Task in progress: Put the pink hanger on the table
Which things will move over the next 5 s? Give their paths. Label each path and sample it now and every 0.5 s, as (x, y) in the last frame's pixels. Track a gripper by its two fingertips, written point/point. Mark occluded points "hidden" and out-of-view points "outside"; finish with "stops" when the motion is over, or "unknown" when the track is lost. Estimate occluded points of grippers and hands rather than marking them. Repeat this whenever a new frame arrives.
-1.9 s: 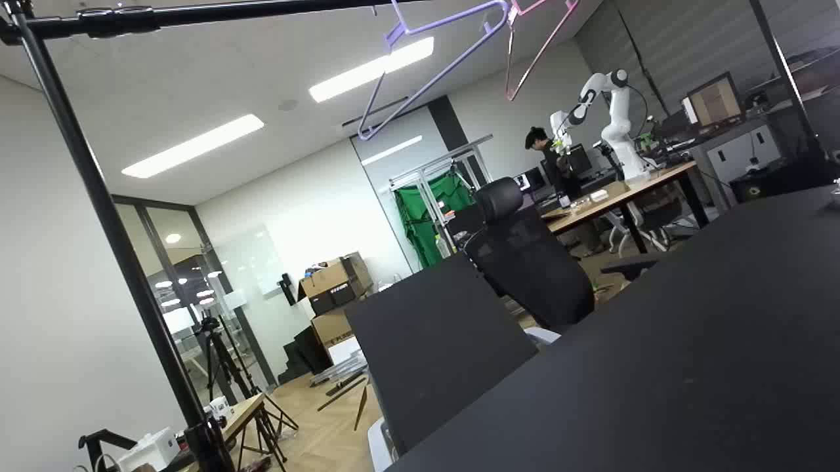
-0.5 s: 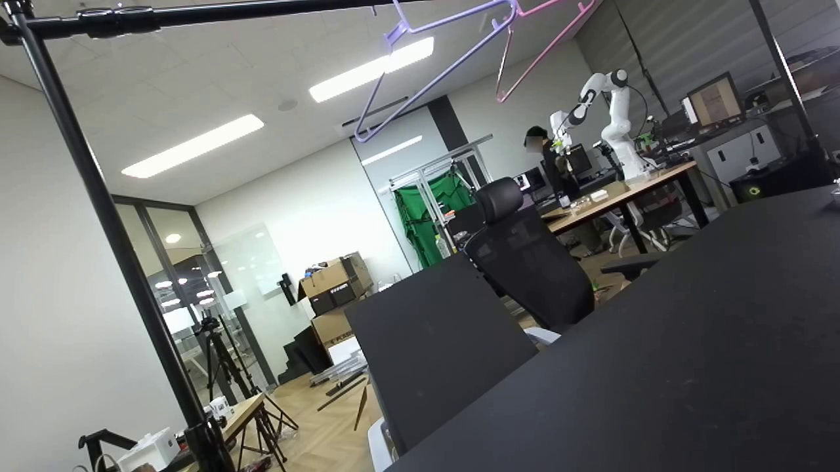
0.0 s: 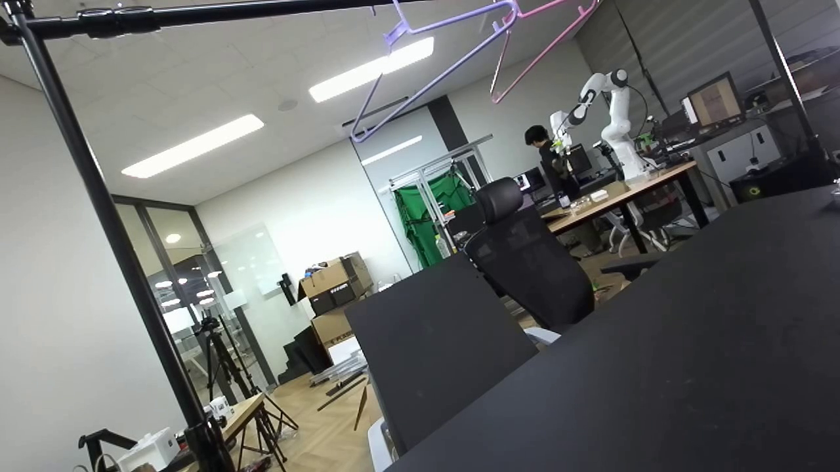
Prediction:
pink hanger: (534, 25) (530, 24) (535, 25) (531, 24) (530, 24) (534, 25) (526, 24) (532, 19) (540, 13) (551, 6) (562, 0)
gripper: outside outside outside outside outside (530, 5)/(498, 20) (507, 15)/(490, 24) (507, 15)/(505, 16) (520, 1)/(517, 2) outside outside

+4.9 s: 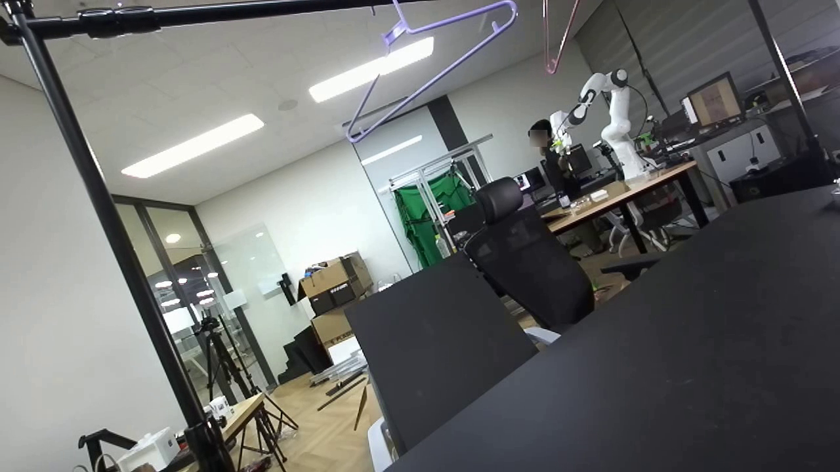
pink hanger: (560, 0) (568, 0) (587, 8) (628, 51) (669, 94) (700, 116) (723, 132) (727, 139) (744, 170) (761, 202) (775, 210)
gripper: outside outside outside (591, 31)/(589, 33) (637, 89)/(635, 91) (690, 126)/(689, 128) (690, 126)/(688, 128) (690, 127)/(688, 129) (705, 158)/(703, 161) (732, 184)/(730, 186) (739, 185)/(737, 187)

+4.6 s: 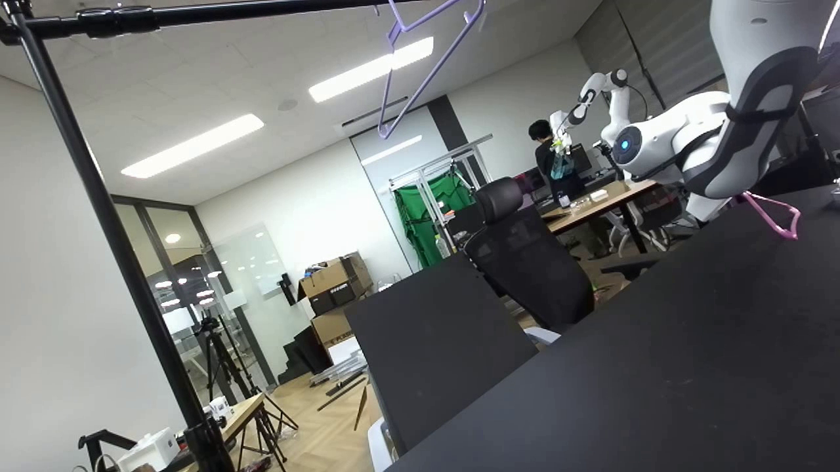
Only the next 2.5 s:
pink hanger: (764, 208) (777, 210) (791, 211) (804, 213) (812, 217) (806, 230)
gripper: (735, 185)/(732, 187) (738, 182)/(736, 185) (744, 179)/(742, 181) (763, 183)/(761, 185) (777, 180)/(769, 191) (739, 176)/(720, 205)

